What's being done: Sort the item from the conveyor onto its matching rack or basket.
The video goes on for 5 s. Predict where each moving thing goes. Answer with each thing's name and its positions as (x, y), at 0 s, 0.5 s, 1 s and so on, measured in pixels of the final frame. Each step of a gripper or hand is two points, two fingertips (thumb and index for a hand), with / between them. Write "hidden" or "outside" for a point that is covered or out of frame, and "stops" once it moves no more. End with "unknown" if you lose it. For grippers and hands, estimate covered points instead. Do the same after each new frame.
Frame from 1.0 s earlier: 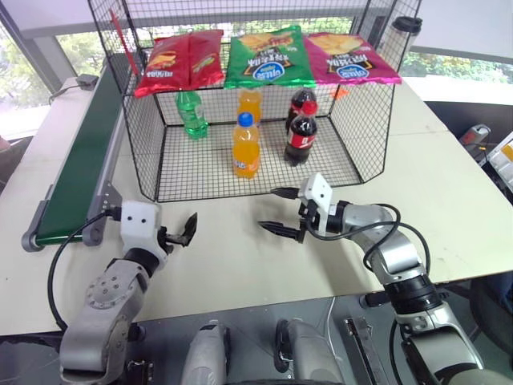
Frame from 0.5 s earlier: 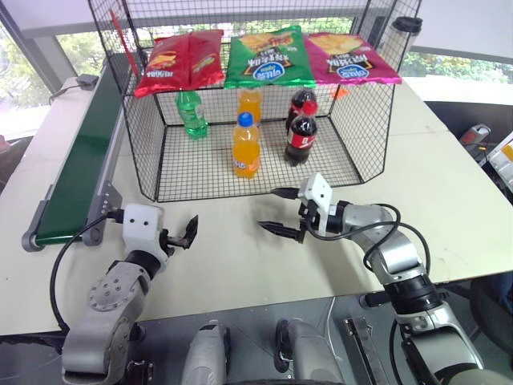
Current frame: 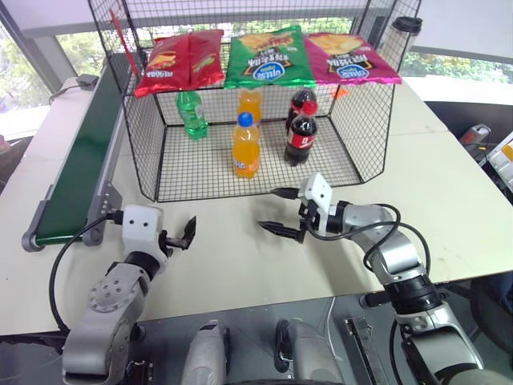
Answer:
green soda bottle with yellow cap: hidden hidden (97, 62) (89, 72) (79, 94) (65, 122) (49, 158) (40, 182) (40, 184) (82, 156) (181, 159)
left gripper: (144, 218)/(196, 216) (144, 220)/(195, 217) (143, 221)/(194, 219) (142, 221)/(193, 218) (127, 215)/(180, 211) (61, 211)/(119, 203) (26, 210)/(82, 201) (34, 197)/(80, 188) (34, 196)/(71, 188) (75, 179)/(117, 171) (164, 178)/(199, 176)
right gripper: (270, 191)/(257, 223) (270, 191)/(257, 223) (270, 192)/(257, 223) (269, 192)/(257, 223) (268, 193)/(256, 225) (265, 196)/(255, 229) (256, 202)/(250, 238) (255, 197)/(248, 234) (255, 197)/(247, 233) (256, 194)/(248, 229) (260, 194)/(250, 228)
human hand: outside outside (87, 51)/(105, 50) (16, 48)/(44, 59) outside outside outside outside outside outside outside

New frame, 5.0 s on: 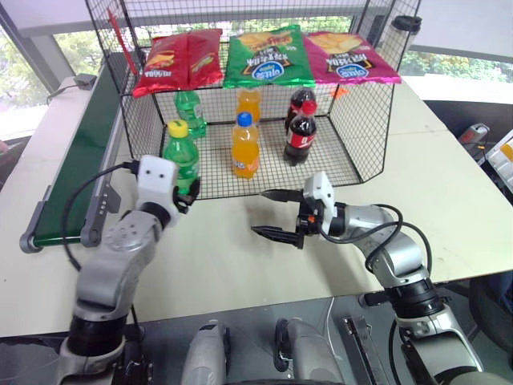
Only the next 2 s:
green soda bottle with yellow cap: (181, 159) (181, 144) (179, 149) stops
left gripper: (164, 178)/(199, 176) (167, 160)/(198, 157) (155, 152)/(197, 148) (143, 165)/(191, 161) (132, 207)/(185, 204)

